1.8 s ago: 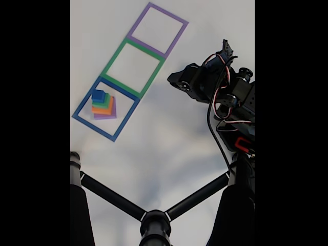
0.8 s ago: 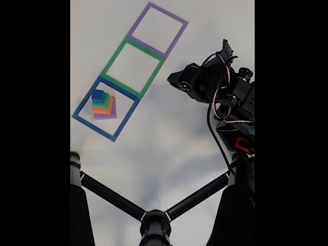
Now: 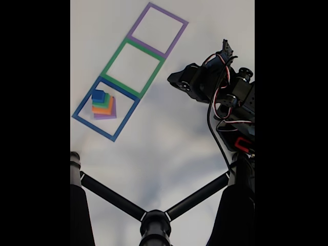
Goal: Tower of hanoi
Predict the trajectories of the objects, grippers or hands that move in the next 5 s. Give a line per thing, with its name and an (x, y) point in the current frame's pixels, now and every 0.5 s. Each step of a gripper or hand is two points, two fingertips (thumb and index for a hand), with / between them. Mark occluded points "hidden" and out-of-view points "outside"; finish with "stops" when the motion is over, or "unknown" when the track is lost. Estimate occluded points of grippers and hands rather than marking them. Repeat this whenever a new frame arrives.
human hand with bracelet: outside outside outside (156, 63)/(112, 48) (126, 99)/(93, 97) (117, 107)/(88, 109) (115, 105)/(89, 109) (114, 102)/(90, 109) (114, 101)/(89, 107) (115, 104)/(88, 107) (111, 110)/(90, 111)

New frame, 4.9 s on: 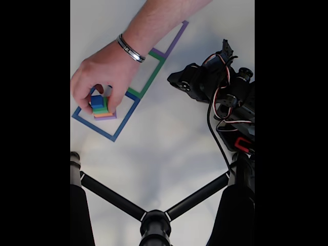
small blue block: (97, 101) (96, 98) (96, 98) (97, 99) (97, 99) (98, 98) (96, 95) (113, 66) (150, 11) (158, 9) (159, 8)
green block: (100, 105) (99, 102) (99, 102) (99, 103) (99, 102) (99, 101) (98, 99) (114, 71) (150, 18) (158, 16) (159, 15)
orange block: (103, 107) (102, 107) (102, 107) (102, 107) (103, 106) (103, 105) (101, 104) (116, 77) (150, 25) (158, 23) (159, 23)
large purple block: (105, 109) (105, 109) (105, 109) (105, 109) (105, 109) (104, 108) (103, 107) (118, 81) (150, 30) (157, 29) (159, 28)
human hand with bracelet: (111, 111)/(91, 112) (110, 106)/(87, 107) (107, 100)/(88, 101) (111, 98)/(84, 99) (118, 102)/(83, 103) (116, 105)/(91, 106) (115, 105)/(90, 106) (130, 80)/(106, 78) (163, 31)/(140, 22) (170, 31)/(146, 19) (173, 30)/(148, 13)

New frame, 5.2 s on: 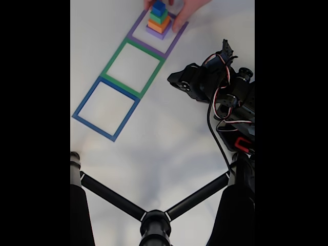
black robot gripper: (168, 80)/(170, 77) (168, 80)/(170, 77) (168, 80)/(170, 77) (168, 80)/(170, 77) (168, 80)/(171, 76) (169, 79)/(171, 76) (165, 75)/(167, 72) (166, 59)/(168, 58) (179, 37)/(181, 38) (191, 16)/(193, 19) (197, 3)/(200, 4)

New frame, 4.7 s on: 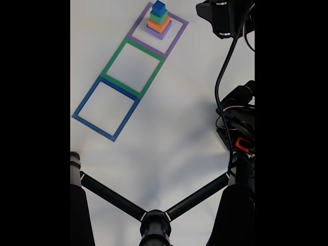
black robot gripper: (196, 7)/(198, 11) (198, 0)/(202, 0) (172, 16)/(201, 2) (156, 23)/(188, 4) (150, 24)/(179, 4) (144, 21)/(172, 2) (138, 18)/(166, 0) (137, 19)/(163, 1) (141, 15)/(162, 2) (148, 10)/(161, 2) (149, 8)/(160, 1)

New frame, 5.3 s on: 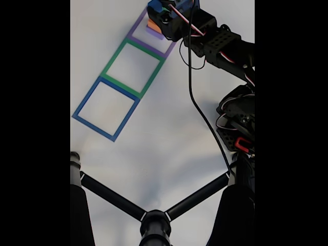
small blue block: (155, 6) (162, 4) (175, 20) (160, 37) (149, 50) (143, 61) (138, 63) (137, 65) stops
black robot gripper: (148, 7)/(159, 0) (154, 10)/(166, 2) (166, 27)/(178, 14) (153, 43)/(163, 32) (142, 54)/(151, 44) (136, 64)/(145, 54) (132, 66)/(139, 57) (130, 69)/(137, 58) (124, 71)/(136, 54) (130, 48)/(141, 34) (168, 29)/(174, 23)

